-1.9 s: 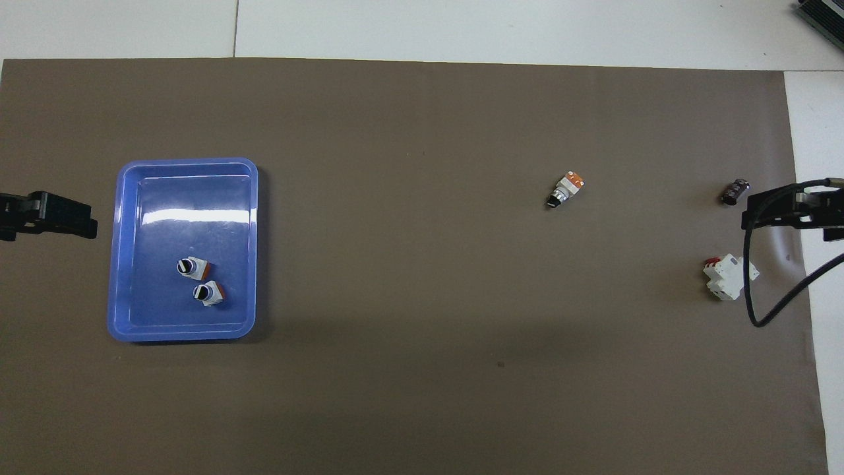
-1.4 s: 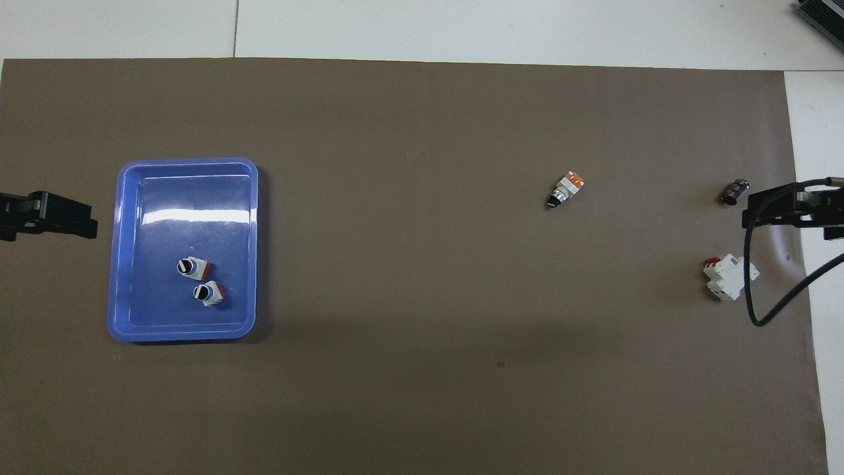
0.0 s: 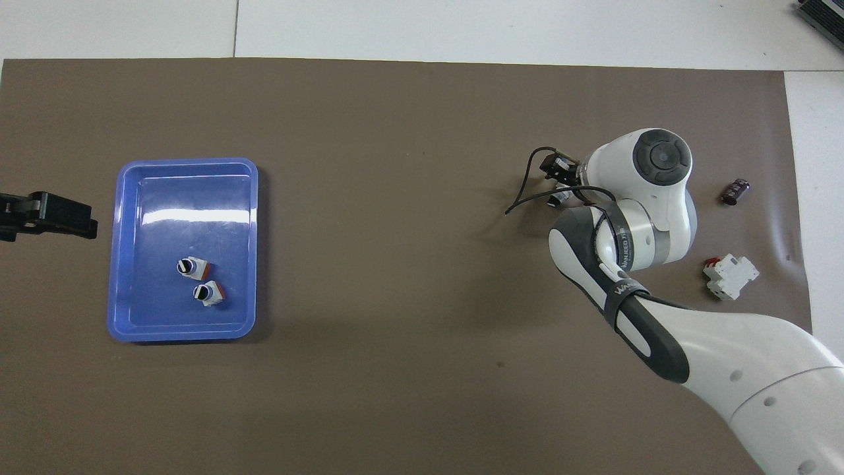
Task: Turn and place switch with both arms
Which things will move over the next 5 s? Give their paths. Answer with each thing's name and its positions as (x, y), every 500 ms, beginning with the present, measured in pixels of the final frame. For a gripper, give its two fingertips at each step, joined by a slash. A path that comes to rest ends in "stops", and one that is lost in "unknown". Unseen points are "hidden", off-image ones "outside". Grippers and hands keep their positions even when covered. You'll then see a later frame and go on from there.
white and orange rotary switch: (566, 189) (571, 189) (549, 185) (496, 172) (393, 194) (356, 199) (328, 209) (310, 216) stops
robot's left gripper: (86, 229)/(9, 232) (86, 229)/(9, 232) (86, 229)/(9, 232) (87, 232)/(10, 234) (118, 238)/(44, 243) (204, 190)/(152, 236) (277, 195)/(252, 237) (292, 208)/(279, 233) (287, 212)/(283, 218) (287, 214)/(282, 220) (281, 221)/(276, 223)
robot's right gripper: (579, 199)/(543, 174) (572, 193)/(556, 181) (543, 193)/(531, 175) (458, 192)/(453, 166) (386, 215)/(383, 184) (314, 227)/(314, 194) (305, 233)/(305, 200) (304, 234)/(305, 201) (300, 235)/(300, 202) stops

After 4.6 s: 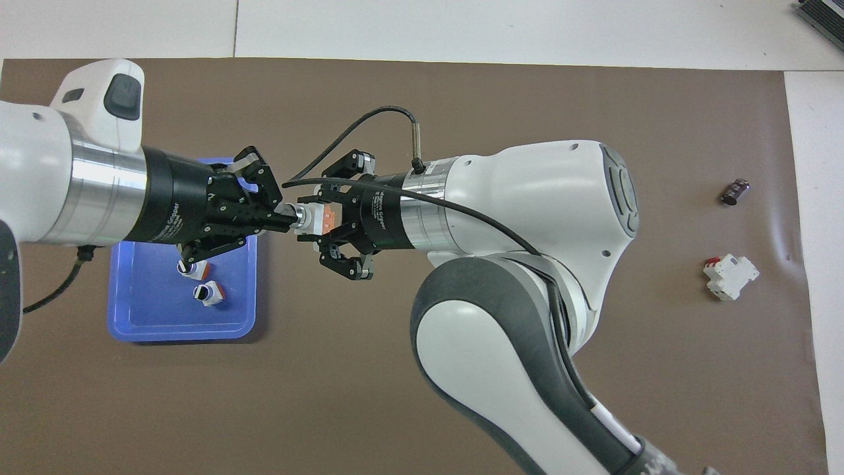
white and orange rotary switch: (309, 218) (305, 220) (305, 218) (305, 218) (305, 218) (303, 219) (301, 219) (271, 213) (233, 211) (196, 213) (200, 233)
robot's left gripper: (285, 216)/(280, 221) (281, 221)/(275, 222) (281, 218)/(275, 218) (279, 219)/(274, 217) (278, 219)/(273, 216) (274, 220)/(269, 216) (273, 220)/(269, 216) (246, 215)/(242, 210) (233, 205)/(228, 201) (170, 214)/(166, 210) (183, 240)/(180, 235)
robot's right gripper: (299, 236)/(300, 204) (297, 238)/(298, 206) (297, 235)/(298, 203) (297, 235)/(298, 202) (297, 235)/(298, 202) (294, 236)/(295, 203) (294, 235)/(295, 203) (295, 245)/(297, 187) (363, 264)/(351, 189) (568, 227)/(519, 188) (682, 208)/(618, 191)

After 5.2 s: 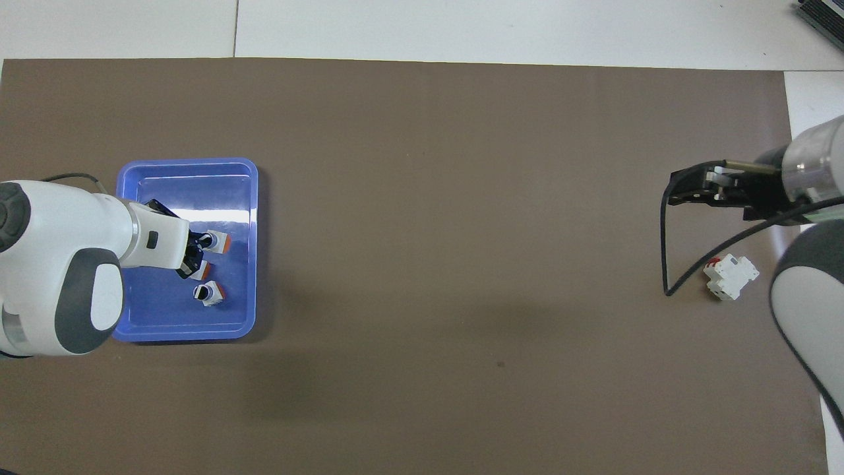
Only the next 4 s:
white and orange rotary switch: (215, 241) (223, 242) (235, 212) stops
robot's left gripper: (199, 244)/(197, 240) (207, 248)/(202, 241) (192, 270)/(158, 229) (180, 297)/(123, 288) (118, 223)/(53, 220) (73, 215)/outside (66, 240)/outside (67, 239)/outside (60, 240)/outside
robot's right gripper: (741, 212)/(673, 198) (827, 226)/(753, 214) (817, 230)/(744, 219) stops

